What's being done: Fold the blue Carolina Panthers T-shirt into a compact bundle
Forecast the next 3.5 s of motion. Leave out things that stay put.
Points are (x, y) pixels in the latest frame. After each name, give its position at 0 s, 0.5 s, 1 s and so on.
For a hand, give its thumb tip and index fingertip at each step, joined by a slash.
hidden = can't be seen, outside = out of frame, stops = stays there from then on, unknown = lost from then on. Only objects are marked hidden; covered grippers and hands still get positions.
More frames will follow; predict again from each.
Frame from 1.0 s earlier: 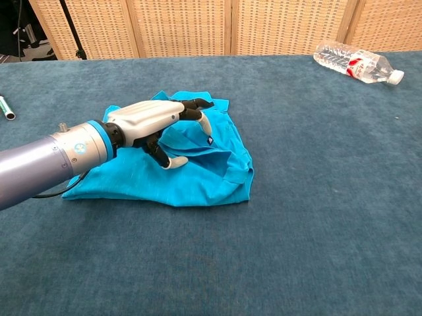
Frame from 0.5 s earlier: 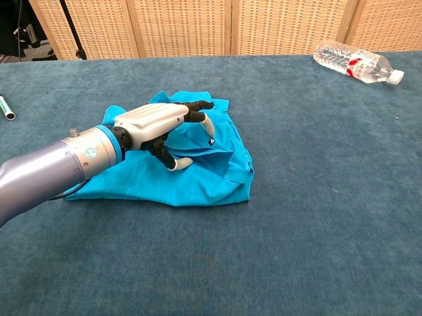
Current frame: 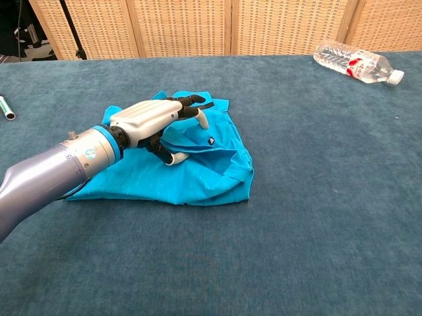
white five-fingered robot hand: (187, 155)/(206, 128) (187, 150)/(196, 137) (187, 145)/(192, 139) (198, 123)/(203, 118) (211, 112)/(216, 108) (223, 115)/(229, 110) (229, 120)/(246, 105) (224, 119)/(262, 68)

